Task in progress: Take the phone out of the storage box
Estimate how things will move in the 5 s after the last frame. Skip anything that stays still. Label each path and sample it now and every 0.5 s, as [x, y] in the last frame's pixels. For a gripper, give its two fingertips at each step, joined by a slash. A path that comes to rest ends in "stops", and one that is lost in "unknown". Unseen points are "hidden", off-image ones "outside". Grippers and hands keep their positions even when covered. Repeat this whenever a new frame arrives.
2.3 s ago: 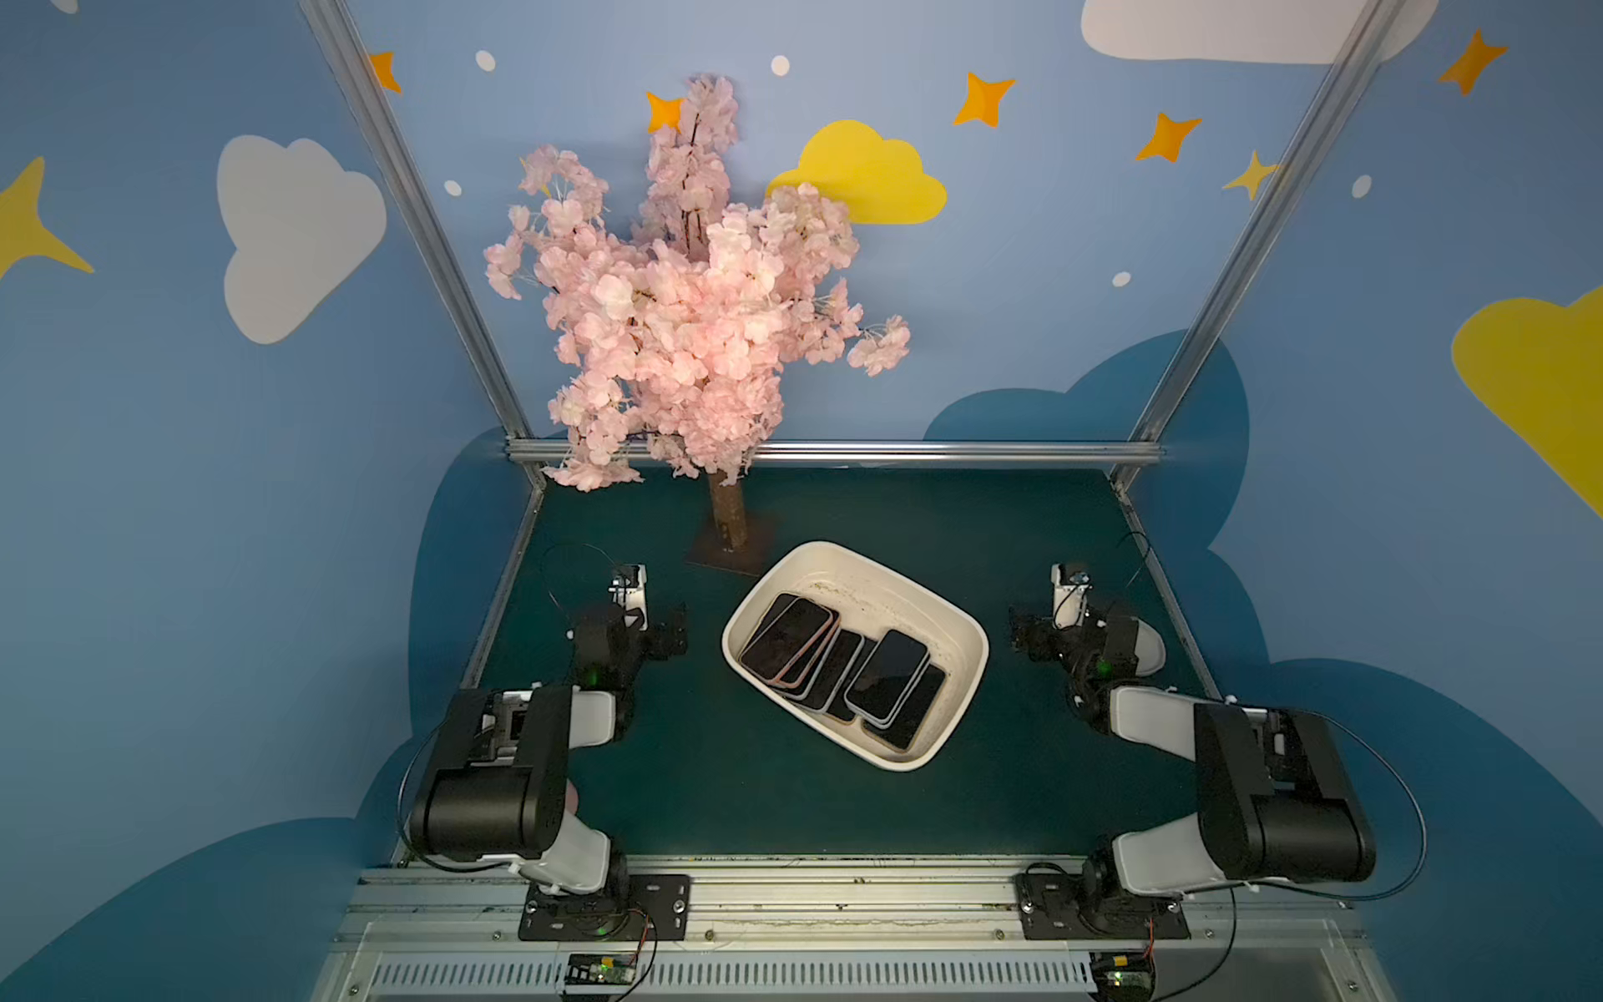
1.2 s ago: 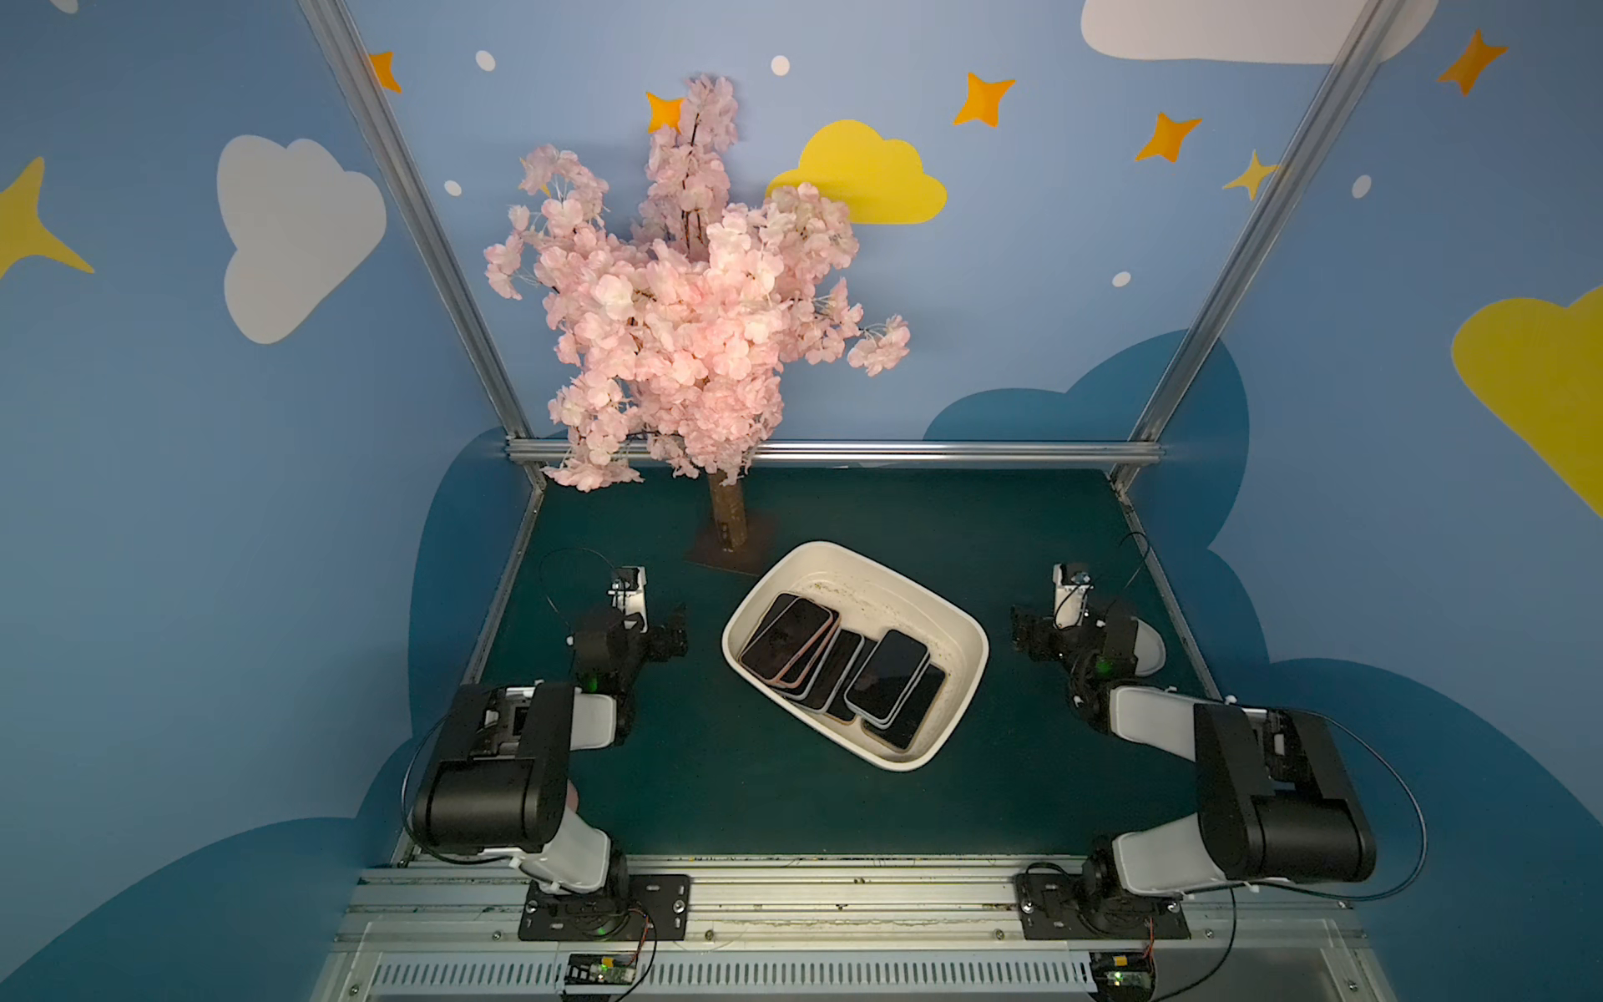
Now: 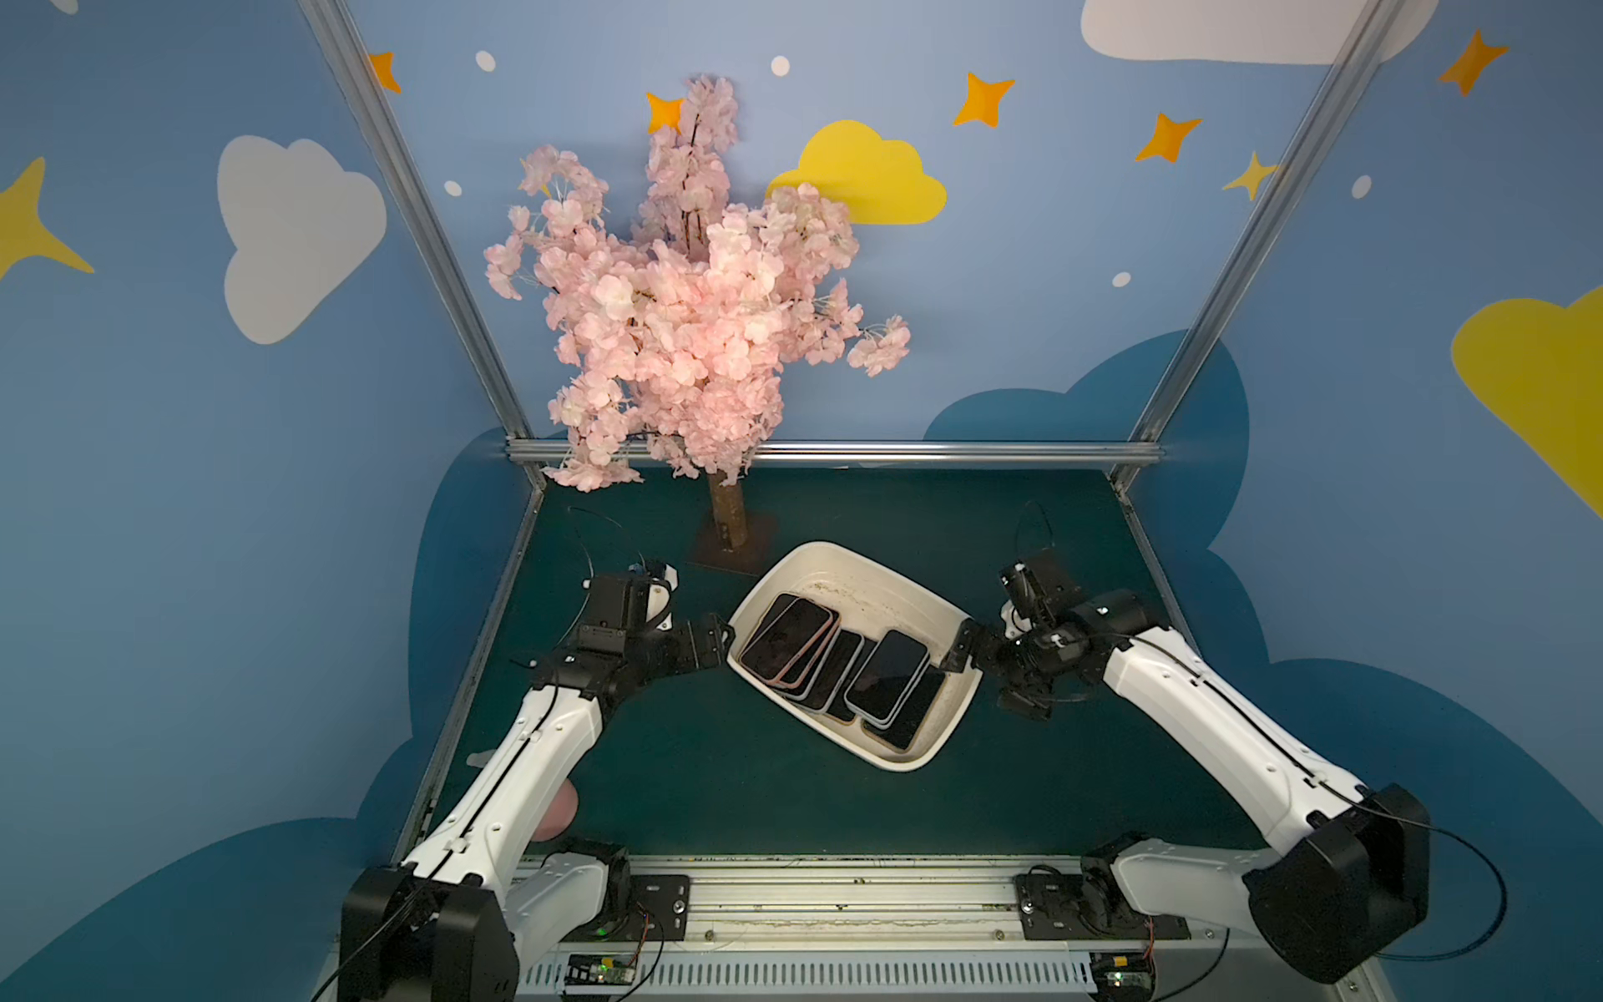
white storage box: [854, 654] [854, 654] [854, 654] [854, 649] [874, 626] [887, 609] [899, 591] stops
phone in light blue case: [887, 676] [887, 676] [887, 676] [887, 674] [912, 646] [923, 625] [934, 604] stops
white-edged phone: [862, 681] [862, 681] [862, 681] [862, 679] [887, 654] [900, 636] [914, 619] stops
black phone: [904, 701] [904, 701] [904, 701] [904, 696] [932, 666] [943, 644] [954, 621] stops
dark phone in pink case: [789, 641] [789, 641] [789, 641] [789, 639] [809, 621] [820, 610] [832, 599] stops
pink-edged phone: [804, 651] [804, 651] [804, 651] [804, 649] [827, 629] [838, 616] [849, 604] stops
white-edged phone: [779, 634] [779, 634] [779, 634] [779, 631] [799, 616] [810, 606] [822, 596] stops
slim black phone: [832, 669] [832, 669] [832, 669] [832, 666] [857, 646] [869, 630] [882, 614] stops
left gripper: [731, 624]/[729, 659] [741, 626]/[739, 660] [751, 629]/[749, 661] [759, 634]/[754, 661] [756, 634]/[754, 664] [754, 645]/[751, 675] [751, 656]/[749, 686] [772, 671]/[766, 701] [817, 719]/[804, 746] [828, 680]/[807, 699] [840, 640]/[809, 651]
right gripper: [944, 666]/[959, 629] [933, 691]/[953, 681] [922, 716]/[947, 734] [929, 699]/[954, 719] [954, 666]/[977, 684] [983, 620]/[1002, 630] [1012, 574]/[1027, 576] [997, 554]/[1014, 566] [979, 609]/[982, 589] [972, 615]/[974, 594] [964, 620]/[967, 599]

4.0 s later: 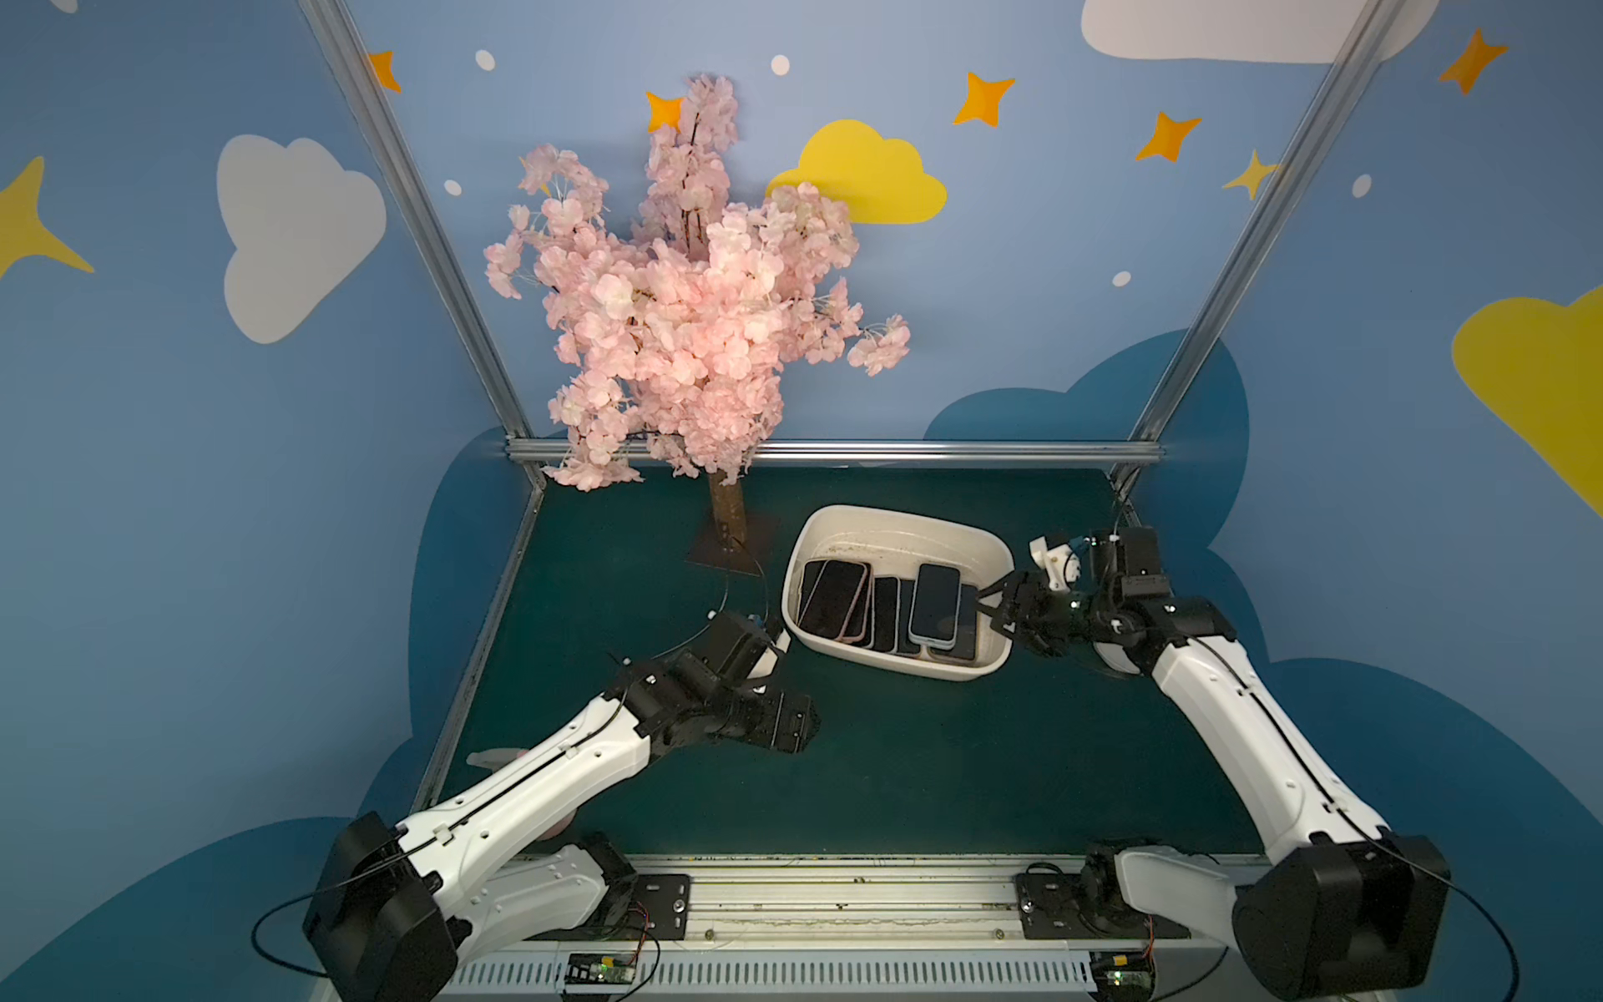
left gripper: [817, 719]/[804, 746] [828, 680]/[807, 699] [840, 640]/[809, 651] [852, 601]/[811, 604] [863, 607]/[817, 607] [871, 605]/[822, 594] [863, 597]/[818, 589] [860, 599]/[814, 591] [856, 602]/[809, 593] [864, 604]/[814, 594] [882, 596]/[834, 584]
right gripper: [979, 609]/[982, 589] [972, 615]/[974, 594] [964, 620]/[967, 599] [957, 626]/[959, 604] [956, 626]/[961, 606] [961, 635]/[967, 615] stops

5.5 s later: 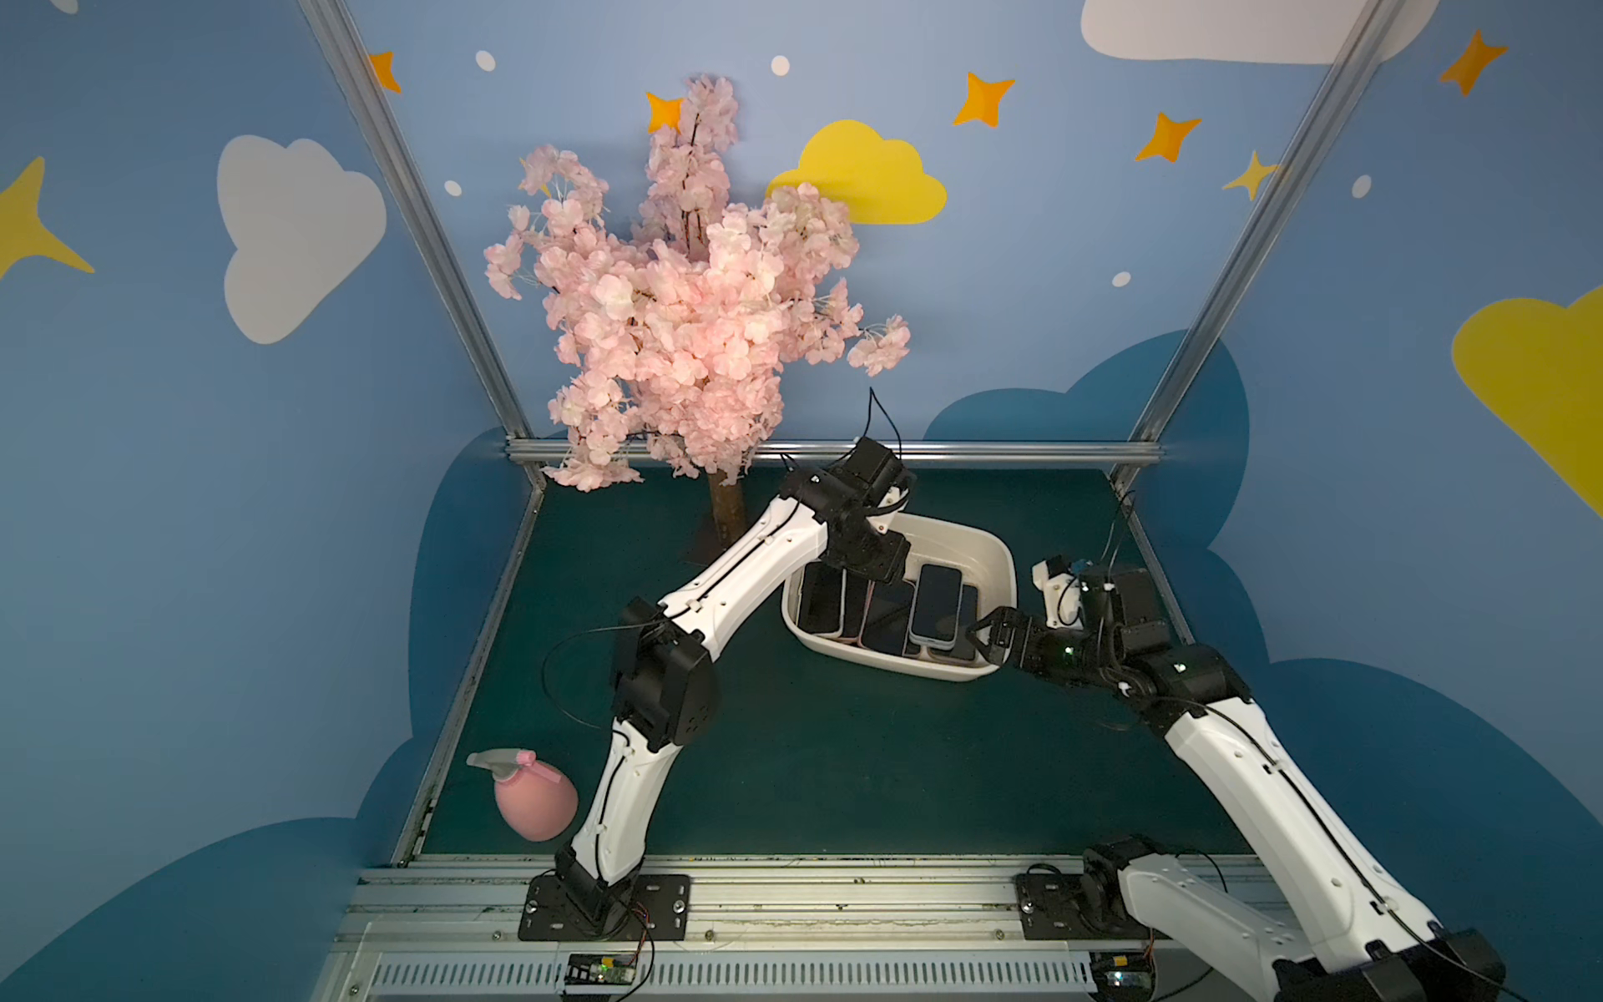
phone in light blue case: [934, 604] [936, 604] [937, 604] [937, 604] [938, 604] [940, 603] [949, 595] [959, 587] [965, 608] [971, 659] [966, 714]
left gripper: [894, 579]/[847, 571] [873, 601]/[845, 612] [857, 621]/[845, 647] [852, 630]/[843, 660] [840, 628]/[832, 658] [834, 626]/[827, 656] [836, 624]/[829, 655] [839, 625]/[833, 658] [836, 638]/[832, 671] [828, 656]/[825, 688] [822, 677]/[817, 705]
right gripper: [967, 644]/[972, 624] [947, 608]/[977, 608] [927, 577]/[980, 593] [909, 571]/[971, 581] [910, 574]/[968, 583] [913, 578]/[968, 586] [924, 566]/[978, 574] [936, 551]/[989, 559] [942, 569]/[995, 575] [945, 616]/[1001, 621] [935, 671]/[996, 674]

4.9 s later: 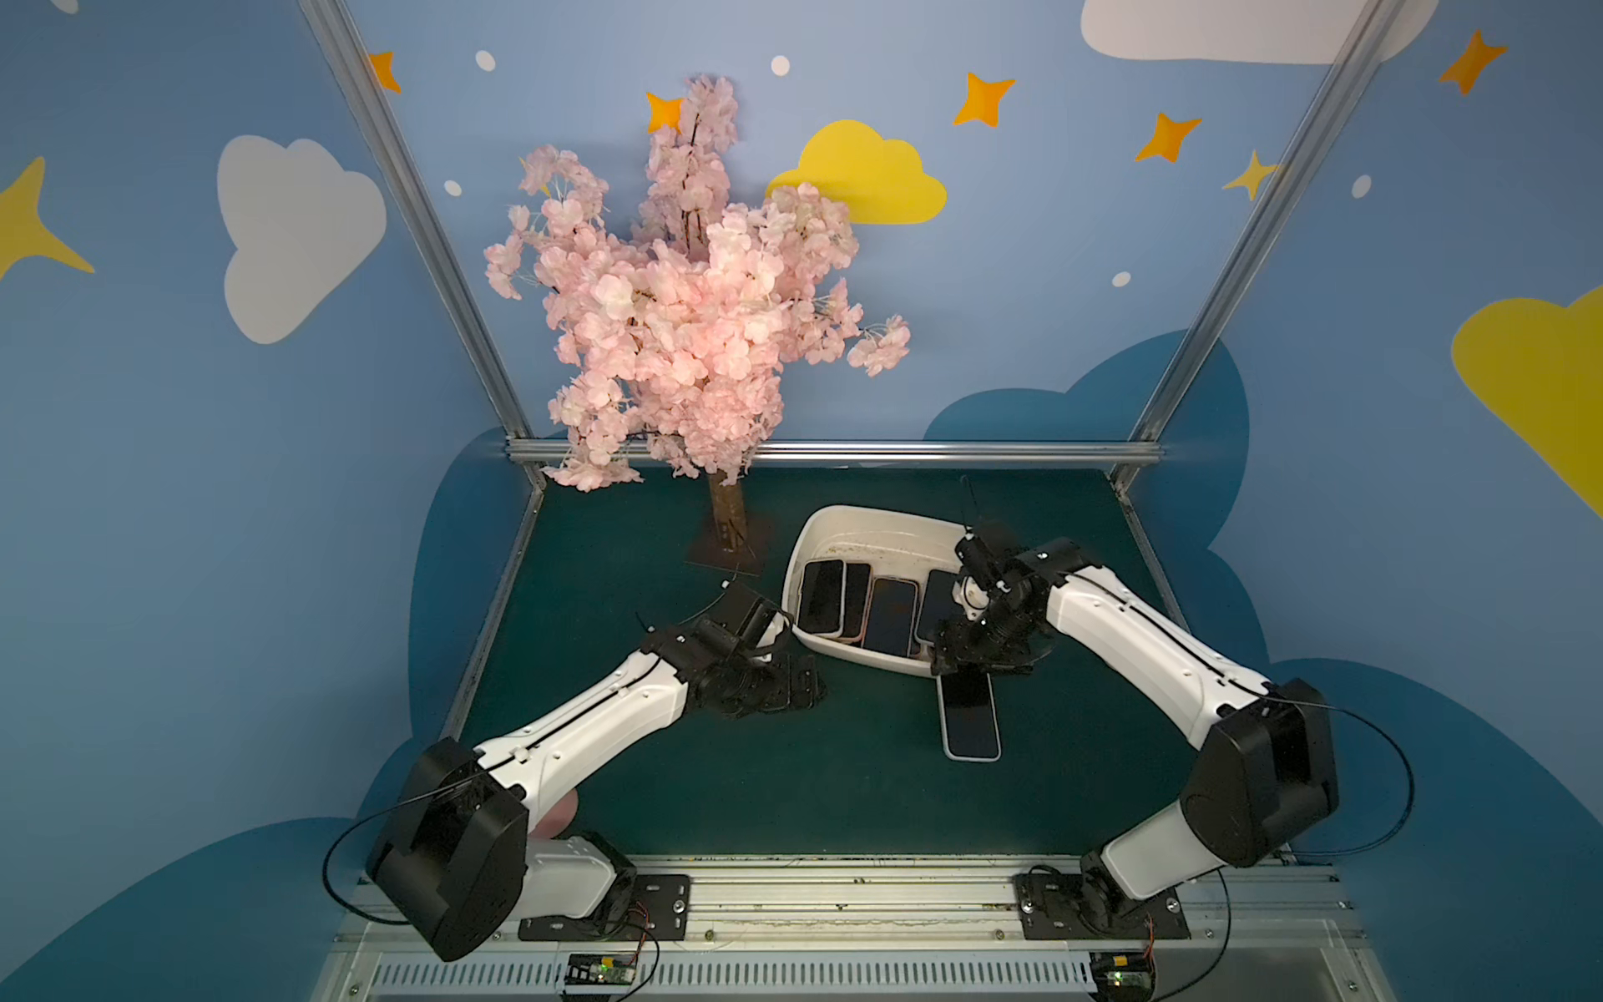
phone in light blue case: [967, 709] [961, 733] [955, 757] stops
left gripper: [822, 676]/[817, 704] [822, 680]/[817, 707] [822, 683]/[817, 711] [822, 680]/[818, 706] [822, 675]/[819, 700] [830, 652]/[825, 681] [824, 638]/[817, 666] stops
right gripper: [937, 666]/[997, 669] [930, 691]/[991, 694] [923, 716]/[986, 719] [918, 722]/[987, 725] [913, 724]/[991, 726] [917, 716]/[996, 719] [939, 624]/[1005, 636] [928, 589]/[992, 602] [912, 580]/[976, 592] stops

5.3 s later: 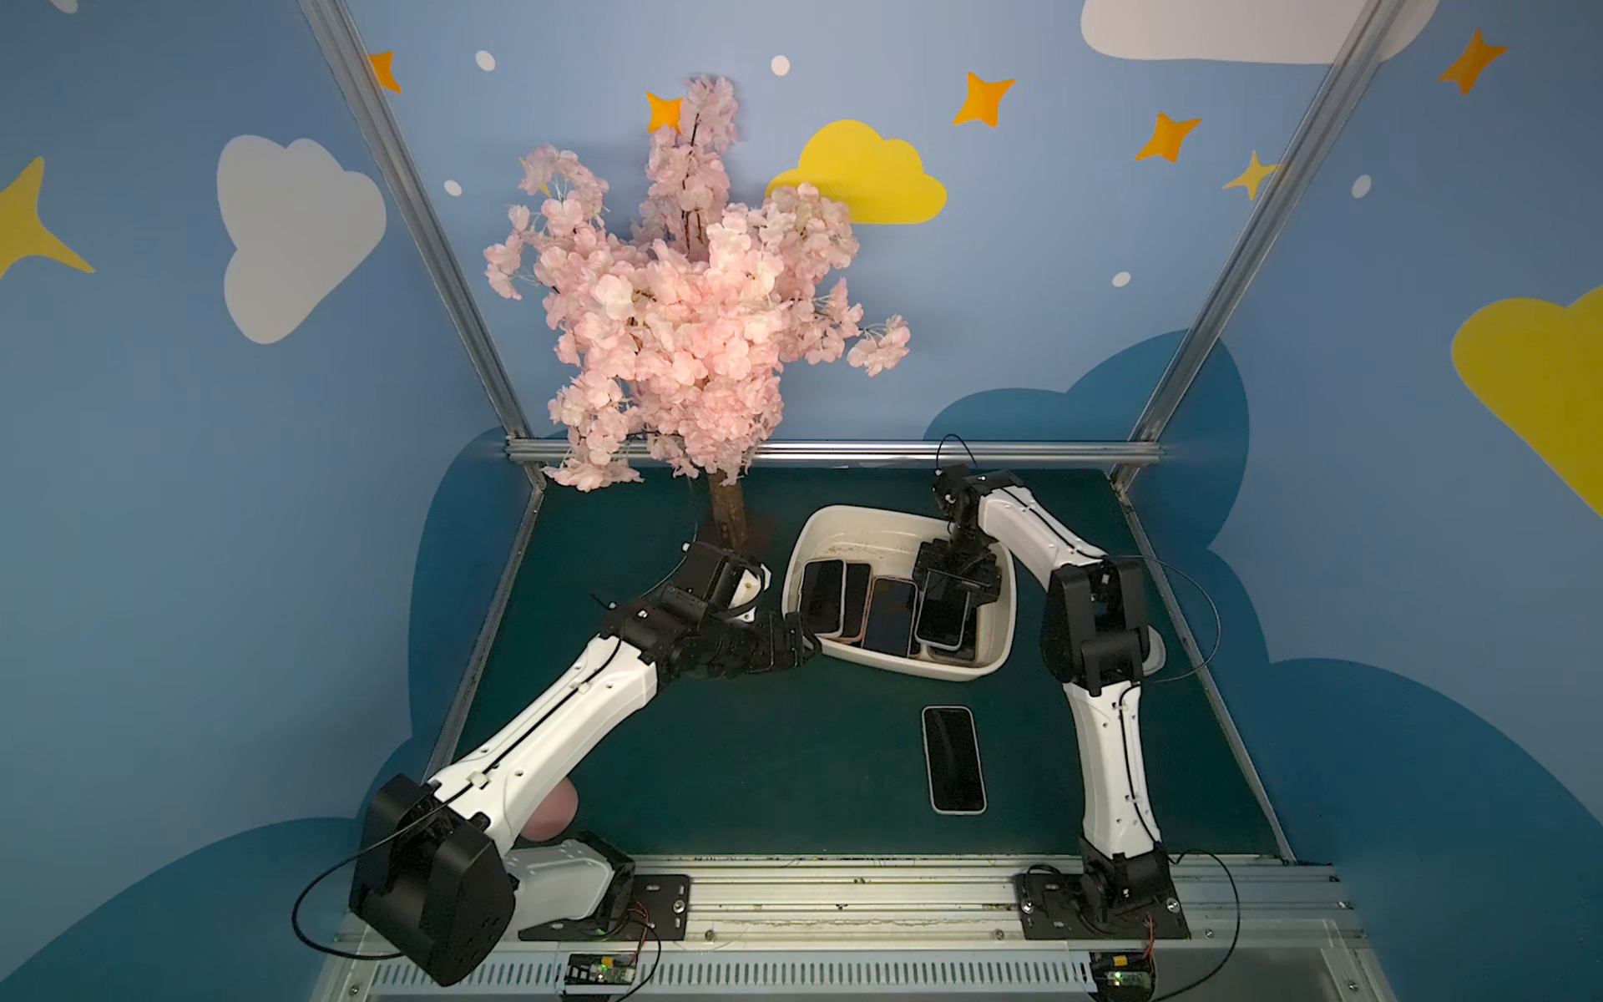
white-edged phone: [942, 609] [943, 609] [947, 607] [952, 597] [963, 583] [940, 657] [916, 697] [892, 728] [881, 738] stops
left gripper: [819, 636]/[814, 659] [825, 634]/[818, 654] [829, 634]/[822, 654] [835, 635]/[829, 657] [856, 641]/[847, 661] [866, 657]/[853, 683] [831, 676]/[820, 707] [790, 695]/[782, 731] [785, 700]/[775, 738] [790, 695]/[780, 733] [795, 691]/[786, 728]
right gripper: [917, 591]/[972, 601] [918, 591]/[972, 601] [923, 587]/[976, 597] [930, 571]/[982, 578] [940, 553]/[993, 559] [911, 625]/[968, 628] [885, 667]/[945, 668] [860, 702]/[922, 703] [849, 716]/[911, 716] [847, 724]/[910, 724] [843, 730]/[914, 730]

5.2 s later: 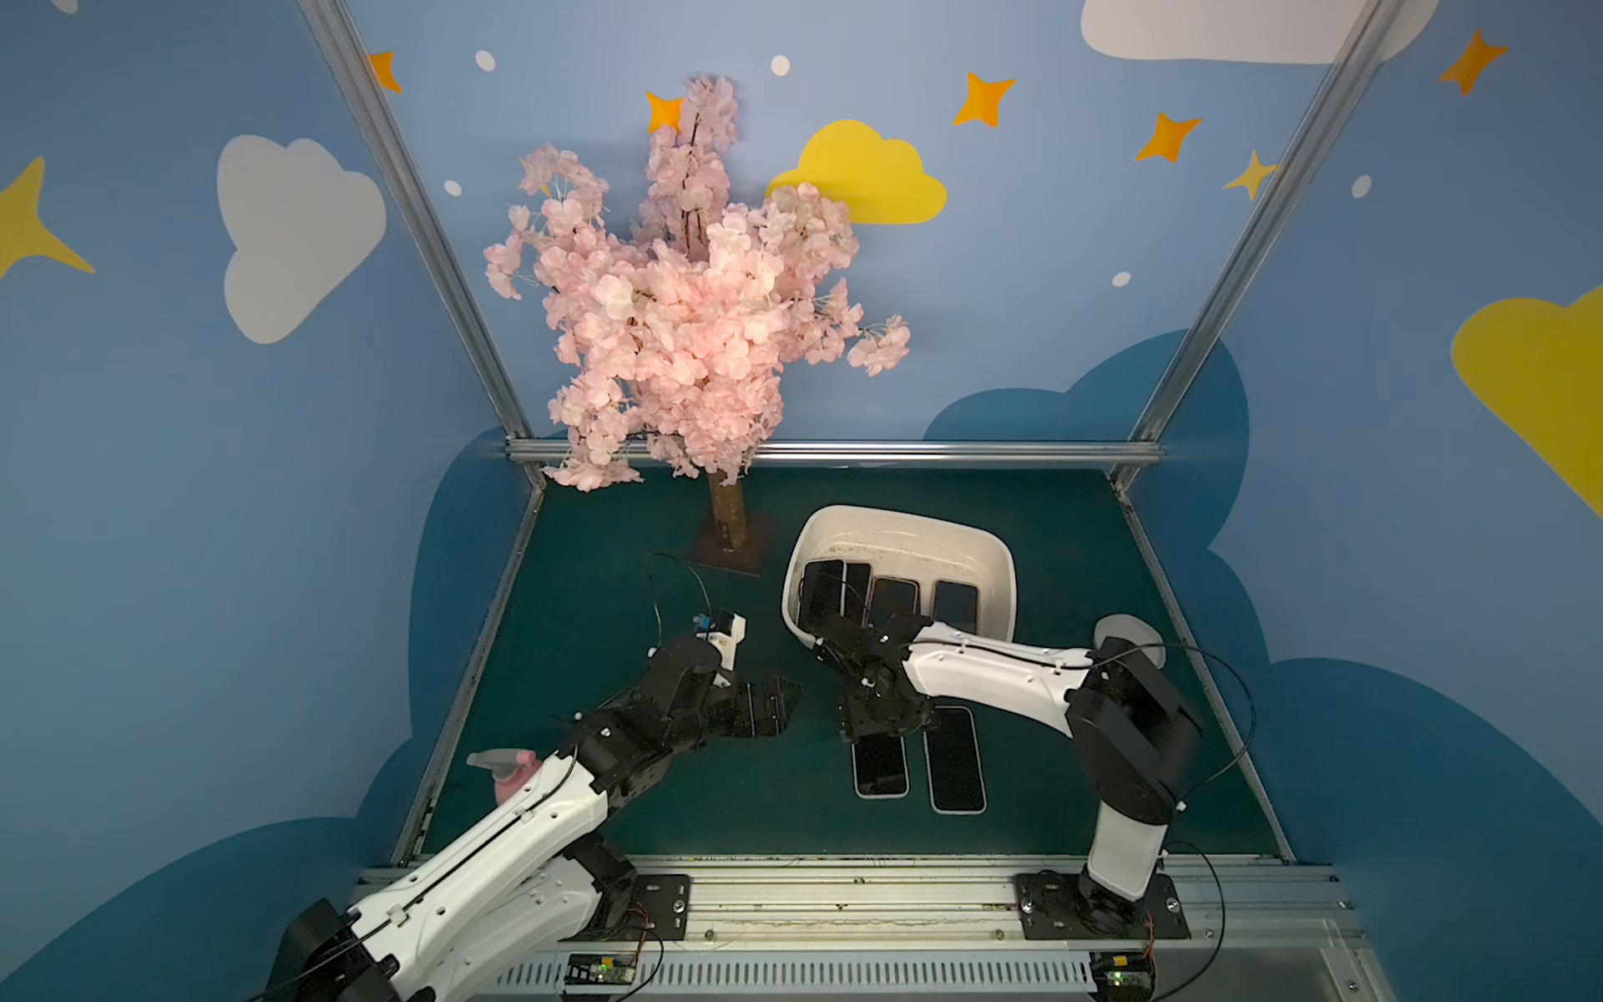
black phone: [954, 621] [954, 621] [954, 621] [954, 621] [954, 621] [954, 621] [954, 621] [955, 618] [972, 592] [1008, 626] [1029, 694]
left gripper: [797, 689]/[789, 726] [801, 666]/[796, 698] [805, 656]/[798, 686] [809, 650]/[800, 680] [811, 646]/[801, 676] [810, 644]/[800, 674] [809, 642]/[799, 672] [815, 632]/[805, 662] [838, 625]/[826, 652] [859, 639]/[844, 666] [864, 649]/[849, 676]
right gripper: [842, 731]/[917, 731] [903, 659]/[966, 668] [920, 625]/[979, 637] [924, 605]/[983, 615] [924, 597]/[982, 609] [925, 602]/[981, 613] [926, 606]/[980, 617] [929, 603]/[981, 613] [949, 572]/[1000, 582] [984, 600]/[1038, 608] [1002, 664]/[1062, 671]

